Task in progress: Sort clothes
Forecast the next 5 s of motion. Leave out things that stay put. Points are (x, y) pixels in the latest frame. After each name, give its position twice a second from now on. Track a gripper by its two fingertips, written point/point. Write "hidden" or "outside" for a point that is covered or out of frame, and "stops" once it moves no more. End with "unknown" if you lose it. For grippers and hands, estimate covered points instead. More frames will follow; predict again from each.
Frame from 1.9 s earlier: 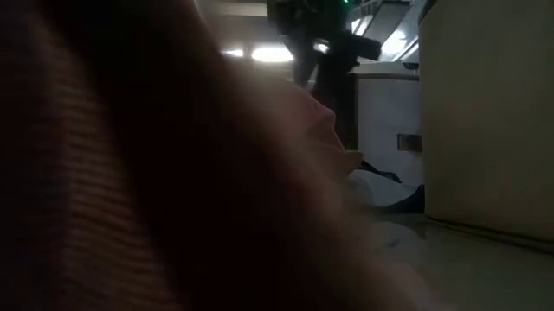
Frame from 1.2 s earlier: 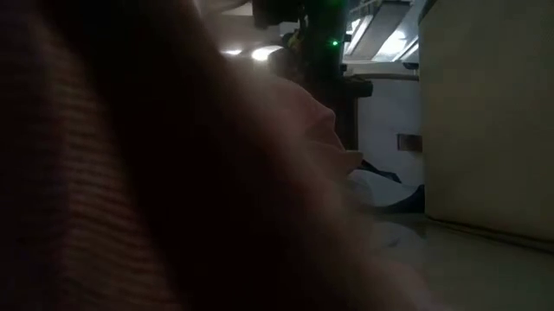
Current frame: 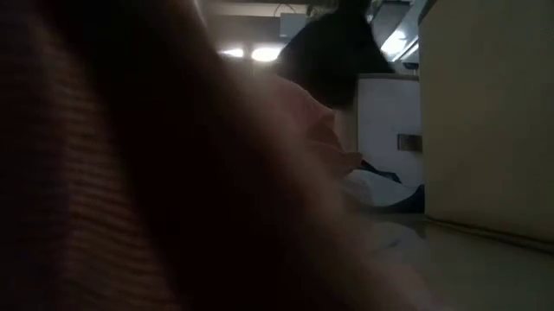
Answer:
black garment: (333, 65) (366, 54) (403, 68) hidden hidden hidden hidden hidden hidden hidden hidden
navy and gray garment: (370, 188) (370, 188) (370, 188) (370, 188) (370, 188) (370, 188) (370, 188) (370, 188) (370, 188) (370, 188) (360, 179)
black robot gripper: (339, 10)/(355, 12) (383, 10)/(398, 13) (421, 38)/(435, 39) (418, 96)/(448, 96) (405, 115)/(450, 115) (368, 118)/(411, 119) (325, 119)/(361, 122) (281, 121)/(312, 125) (303, 139)/(328, 142) (325, 158)/(345, 159) (320, 155)/(338, 156)

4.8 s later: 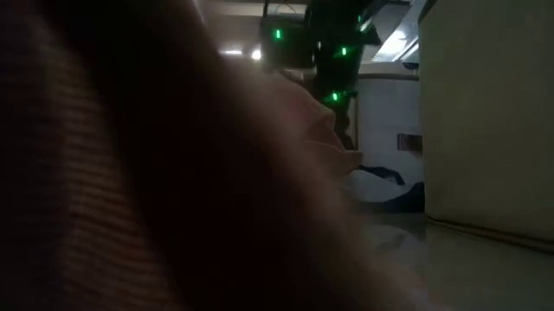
navy and gray garment: (370, 188) (344, 166) (318, 143) (307, 138) (309, 151) (313, 168) (316, 173) (316, 177) stops
small dark cloth: hidden hidden hidden hidden hidden hidden hidden hidden (272, 20) (352, 30) (381, 54)
black robot gripper: (338, 168)/(355, 168) (294, 134)/(313, 136) (251, 100)/(272, 104) (234, 93)/(255, 97) (227, 103)/(252, 109) (218, 118)/(248, 127) (225, 134)/(247, 140) (227, 73)/(242, 78) (225, 13)/(241, 17) outside (375, 52)/(392, 52)

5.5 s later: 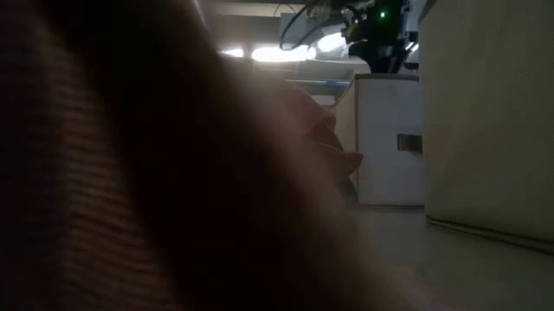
navy and gray garment: (316, 181) (316, 181) (316, 181) (316, 181) (316, 181) (316, 181) (318, 182) (322, 183) hidden (320, 91) (339, 56)
black robot gripper: (372, 99)/(398, 99) (314, 84)/(345, 86) (256, 69)/(292, 73) (223, 72)/(261, 77) (229, 99)/(264, 106) (236, 127)/(267, 135) (252, 145)/(275, 151) (271, 153)/(284, 155) (247, 117)/(260, 119) (296, 33)/(311, 35) outside

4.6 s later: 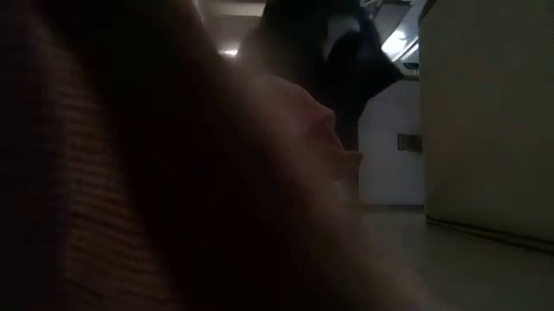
navy and gray garment: (327, 82) (342, 50) (374, 38) (405, 25) (409, 33) (407, 48) hidden hidden hidden hidden hidden
black robot gripper: (307, 17)/(322, 19) outside outside outside outside outside outside outside outside outside (352, 17)/(365, 19)

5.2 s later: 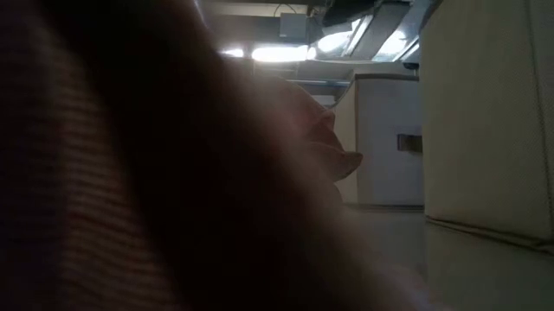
pink woven garment: (186, 173) (186, 173) (186, 173) (186, 173) (187, 173) (204, 171) (292, 169) (260, 172) (253, 173) stops
lilac checked garment: (22, 181) (22, 181) (22, 181) (22, 181) (22, 181) (24, 181) (61, 173) (74, 177) stops
dark blue plaid garment: hidden hidden hidden hidden hidden hidden hidden (183, 7) (191, 10) (212, 22) (291, 35)

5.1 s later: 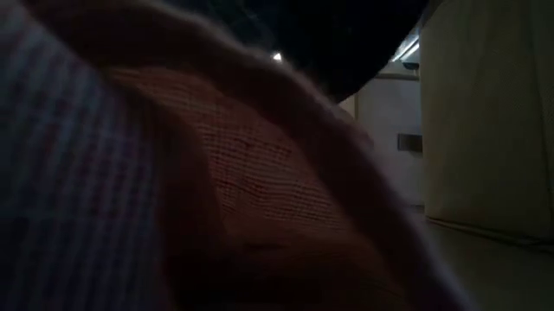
dark blue plaid garment: (303, 36) (251, 28) (233, 24) (221, 22) (234, 26) (293, 30) (329, 43) (359, 62) (362, 67) stops

